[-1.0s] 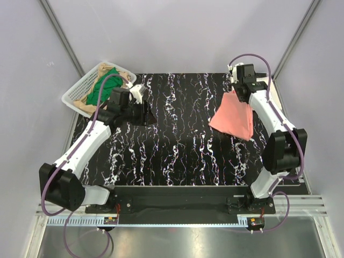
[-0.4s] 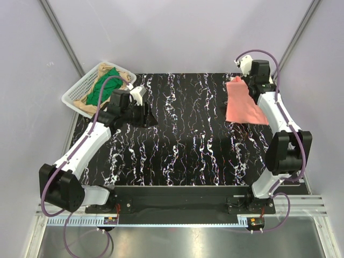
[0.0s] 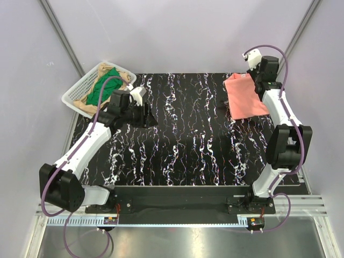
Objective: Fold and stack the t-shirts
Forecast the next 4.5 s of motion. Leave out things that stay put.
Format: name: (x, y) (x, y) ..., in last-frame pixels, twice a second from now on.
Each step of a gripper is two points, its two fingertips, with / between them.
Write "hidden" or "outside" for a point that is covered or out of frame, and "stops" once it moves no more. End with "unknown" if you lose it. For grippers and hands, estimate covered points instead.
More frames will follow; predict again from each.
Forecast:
folded salmon-pink t-shirt: (246, 97) (250, 92) (251, 93) (252, 92) (252, 89) stops
robot's left gripper: (150, 123)/(157, 123) (149, 123)/(157, 124) (149, 123)/(157, 124) (149, 123)/(157, 124) (149, 123)/(157, 124) (148, 124)/(157, 124) (146, 120)/(155, 121) (137, 107)/(151, 111) (129, 116)/(145, 121) (129, 117)/(144, 122)
robot's right gripper: (262, 75)/(262, 75) (267, 70)/(267, 70) (269, 74)/(269, 74) (269, 73)/(269, 73) (272, 64)/(272, 64) (268, 70)/(274, 69) (271, 66)/(288, 72) (232, 103)/(245, 111) (229, 117)/(241, 123) (229, 117)/(241, 123)

